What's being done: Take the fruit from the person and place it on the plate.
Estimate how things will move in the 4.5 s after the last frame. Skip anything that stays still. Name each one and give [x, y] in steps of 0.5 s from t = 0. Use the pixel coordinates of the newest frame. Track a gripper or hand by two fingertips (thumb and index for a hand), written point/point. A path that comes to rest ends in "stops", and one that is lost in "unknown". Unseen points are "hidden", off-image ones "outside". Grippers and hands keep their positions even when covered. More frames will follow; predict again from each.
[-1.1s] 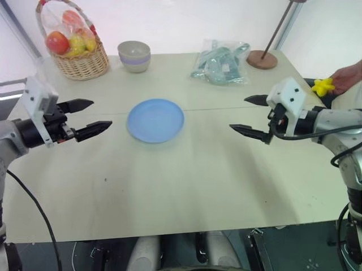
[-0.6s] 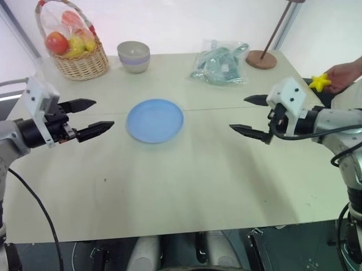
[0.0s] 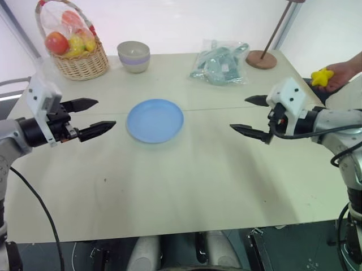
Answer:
yellow starfruit: [322, 77] [303, 43] [221, 39] [206, 56] [206, 58] [208, 59] [205, 62] [197, 71] [167, 94] [144, 114]
left gripper: [98, 101]/[117, 122] [101, 103]/[119, 124] [105, 101]/[122, 122] [107, 100]/[125, 121] [109, 99]/[125, 120] [110, 99]/[126, 120] [110, 99]/[126, 120] [108, 102]/[124, 123] [101, 116]/[116, 138] [94, 128]/[109, 149]
right gripper: [244, 100]/[230, 125] [244, 100]/[229, 125] [251, 78]/[229, 96] [246, 62]/[219, 74] [227, 67]/[201, 81] [220, 57]/[196, 70] [215, 55]/[198, 65] [207, 63]/[192, 73] [175, 86]/[162, 97] [150, 107]/[140, 118]
person's hand: [326, 69]/[320, 85] [305, 37]/[286, 51] [215, 23]/[203, 44] [199, 38]/[188, 60] [199, 40]/[188, 61] [201, 42]/[190, 61] [206, 41]/[196, 59] [232, 35]/[229, 45] outside outside

